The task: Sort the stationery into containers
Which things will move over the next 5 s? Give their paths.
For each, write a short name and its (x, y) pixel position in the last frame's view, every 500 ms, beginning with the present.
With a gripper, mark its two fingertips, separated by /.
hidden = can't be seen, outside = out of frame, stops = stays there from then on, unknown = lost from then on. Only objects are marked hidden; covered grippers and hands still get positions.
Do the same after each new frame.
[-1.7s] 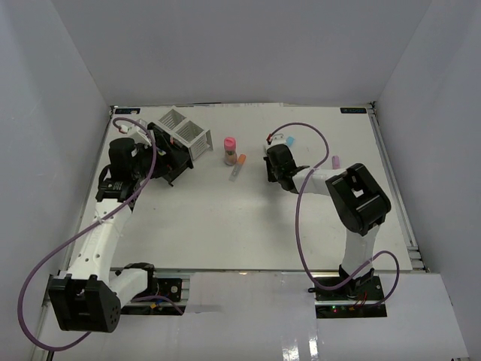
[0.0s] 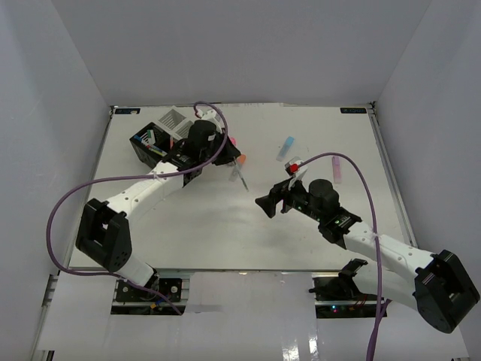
thin green pen: (240, 174) (151, 129) (170, 146) hidden (171, 147) stops
clear jar with pink cap: (230, 151) (230, 151) (230, 151) (230, 151) (230, 151) (230, 151) (213, 139) (184, 119) (166, 107) hidden hidden
robot's left gripper: (237, 152)/(238, 152) (150, 114)/(151, 113) (140, 128)/(158, 120) (180, 126)/(203, 123) (216, 137)/(237, 139) (223, 142)/(241, 144) (225, 140)/(236, 141) (177, 91)/(190, 89) (161, 102)/(172, 100) (165, 116)/(178, 113) (165, 118)/(186, 114)
robot's right gripper: (256, 198)/(273, 185) (263, 199)/(282, 187) (265, 198)/(284, 186) (266, 199)/(285, 188) (267, 200)/(286, 189) stops

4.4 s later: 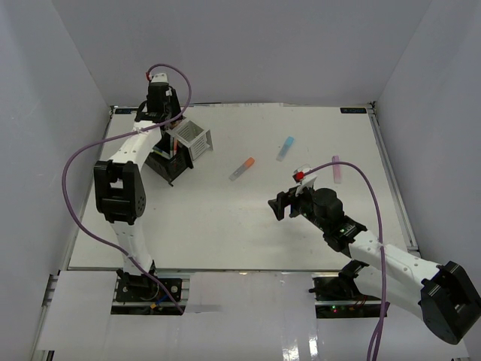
orange highlighter: (242, 169) (242, 169) (242, 169) (242, 169) (242, 169) (243, 169) (239, 165) (226, 156) hidden hidden (196, 135)
robot's left gripper: (164, 115)/(177, 112) (164, 118)/(184, 114) (220, 111)/(242, 115) (241, 155)/(258, 161) (241, 161)/(257, 167) (244, 159)/(256, 164) (246, 160)/(251, 162) (226, 134)/(232, 135) (182, 100)/(189, 99) (177, 104)/(183, 102) (176, 112)/(188, 110)
robot's right gripper: (269, 201)/(288, 189) (269, 200)/(288, 189) (275, 200)/(296, 190) (280, 205)/(300, 196) (280, 205)/(301, 197) (282, 203)/(303, 196) (282, 205)/(303, 198) (282, 205)/(303, 197) (282, 206)/(302, 198) (282, 206)/(302, 198) (290, 203)/(312, 199)

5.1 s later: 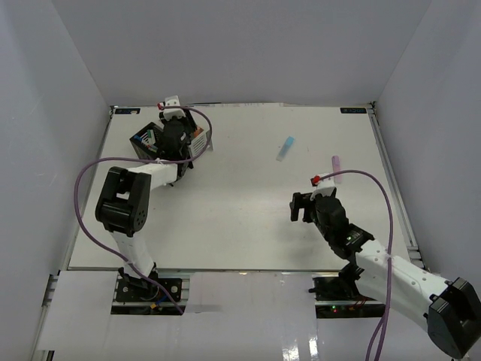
pink-purple highlighter: (337, 169) hidden hidden hidden (270, 180) (263, 178) (255, 175) (224, 149) (191, 123) hidden hidden
robot's left gripper: (176, 113)/(188, 111) (172, 103)/(196, 100) (182, 139)/(205, 139) (191, 144)/(212, 144) (215, 156)/(233, 153) (238, 161)/(253, 159) (251, 163)/(255, 162) (233, 138)/(238, 138) (186, 103)/(191, 102) (177, 120)/(196, 118) (161, 133)/(186, 129)
robot's right gripper: (291, 202)/(314, 199) (330, 171)/(352, 180) (325, 175)/(346, 181) (329, 175)/(333, 176) (276, 191)/(281, 189) (254, 184)/(259, 182) (254, 184)/(258, 181) (253, 188)/(273, 178) (268, 187)/(290, 180) (279, 175)/(302, 172) (272, 149)/(295, 150)

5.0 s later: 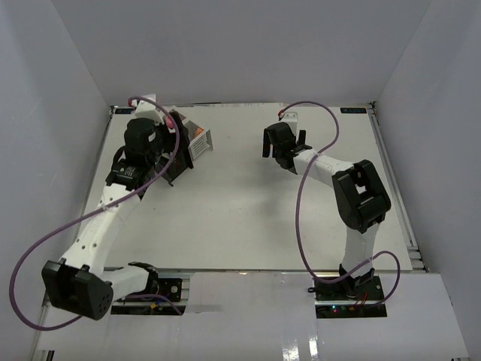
blue highlighter: hidden hidden hidden (262, 186) (248, 179) (247, 179) (235, 160) (205, 131) hidden (192, 137) (192, 137)
robot's left gripper: (161, 133)/(186, 129) (166, 165)/(190, 163) (183, 166)/(204, 166) (209, 172)/(227, 170) (231, 168)/(249, 166) (243, 166)/(249, 166) (232, 147)/(237, 146) (182, 105)/(187, 104) (175, 110)/(192, 107) (137, 121)/(164, 113) (128, 183)/(154, 176)
robot's right gripper: (272, 149)/(295, 150) (277, 153)/(292, 155) (282, 162)/(287, 163) (264, 197)/(269, 195) (247, 188)/(253, 186) (247, 188)/(252, 185) (246, 193)/(268, 183) (269, 197)/(291, 190) (283, 197)/(307, 192) (300, 186)/(326, 184) (319, 180)/(348, 179)

